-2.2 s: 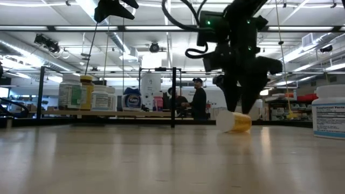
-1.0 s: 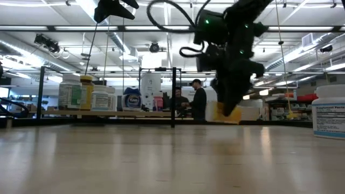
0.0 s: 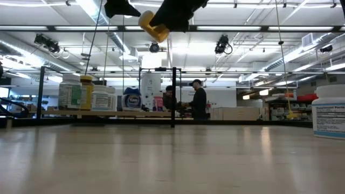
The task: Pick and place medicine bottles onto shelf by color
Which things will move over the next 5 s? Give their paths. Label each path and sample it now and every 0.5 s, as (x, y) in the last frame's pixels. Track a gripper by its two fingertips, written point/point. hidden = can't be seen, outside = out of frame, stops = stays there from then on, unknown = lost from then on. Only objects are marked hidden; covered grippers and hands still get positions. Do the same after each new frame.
orange pill bottle with white cap: (154, 26) (151, 24) (149, 22) (149, 22) (141, 30) (132, 50) (125, 83) (123, 100) (128, 100) stops
robot's left gripper: (140, 14)/outside (145, 27)/(149, 10) (146, 23)/(148, 9) (146, 24)/(148, 10) (142, 23)/(144, 10) (128, 49)/(131, 42) (122, 79)/(127, 77) (121, 95)/(125, 96) (126, 95)/(130, 96) (124, 95)/(128, 96) (125, 86)/(129, 87)
robot's right gripper: (151, 26)/(154, 33) (146, 18)/(150, 27) (146, 18)/(150, 27) (147, 21)/(152, 29) (149, 25)/(157, 33) (155, 27)/(163, 34) outside/(172, 8) outside/(177, 8) (170, 3)/(178, 10) (170, 3)/(179, 11) (183, 19)/(193, 27)

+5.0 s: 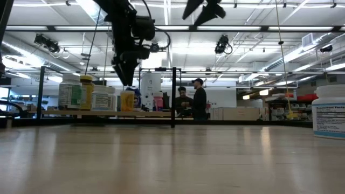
white supplement bottle with blue label: (332, 112) (332, 112) (332, 112) (332, 112) (323, 109) (285, 95) (226, 85) (175, 94) (159, 107) (159, 111) (160, 112)
robot's left gripper: (125, 86)/(129, 87) (140, 52)/(146, 49) (137, 19)/(140, 8) (129, 10)/outside (129, 11)/outside (129, 11)/outside (128, 3)/outside outside outside outside outside
robot's right gripper: (183, 19)/(193, 27) (229, 47)/(242, 53) (287, 73)/(305, 76) (321, 93)/(341, 89) (333, 104)/outside (319, 98)/(329, 98) (225, 70)/(236, 77) (171, 83)/(182, 88) (160, 100)/(171, 103) (154, 92)/(171, 98) (178, 51)/(191, 57)

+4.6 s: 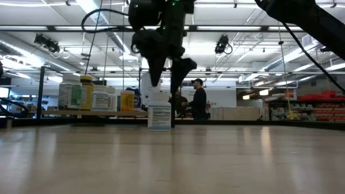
white supplement bottle with blue label: (160, 112) (160, 112) (160, 112) (160, 112) (160, 112) (160, 112) (159, 111) (158, 111) (154, 101) (149, 88) (151, 88)
robot's left gripper: outside outside (137, 15)/outside (157, 64)/(158, 54) (157, 91)/(158, 86) (159, 97)/(162, 93) (159, 102)/(162, 100) (161, 102)/(162, 100) (155, 90)/(158, 87) (147, 78)/(151, 76) (152, 82)/(156, 81)
robot's right gripper: (155, 86)/(173, 93) (183, 41)/(194, 48) outside/(211, 2) outside outside stops

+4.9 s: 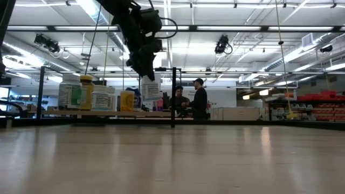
white supplement bottle with blue label: (150, 87) (152, 91) (154, 95) (155, 99) stops
robot's left gripper: (149, 81)/(153, 79) (153, 88)/(158, 87) (154, 88)/(159, 86) (154, 88)/(159, 86) (153, 82)/(159, 80) (171, 28)/(176, 21) outside outside (95, 12)/(95, 12) (99, 22)/(99, 22) (102, 45)/(102, 44)
robot's right gripper: outside outside outside outside outside outside outside/(233, 1) (244, 34)/(244, 34) (249, 57)/(249, 57) (252, 75)/(252, 75) (253, 70)/(253, 70)

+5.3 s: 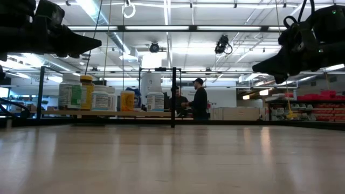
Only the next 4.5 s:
robot's left gripper: (102, 45)/(102, 44) (102, 45)/(102, 44) (99, 61)/(98, 61) (92, 49)/(91, 49) (86, 45)/(85, 44) (84, 41)/(82, 41) stops
robot's right gripper: (253, 70)/(253, 70) (253, 30)/(253, 30) (258, 34)/(258, 34) (274, 50)/(274, 50) (275, 48)/(275, 48) (274, 22)/(274, 22) outside outside outside outside

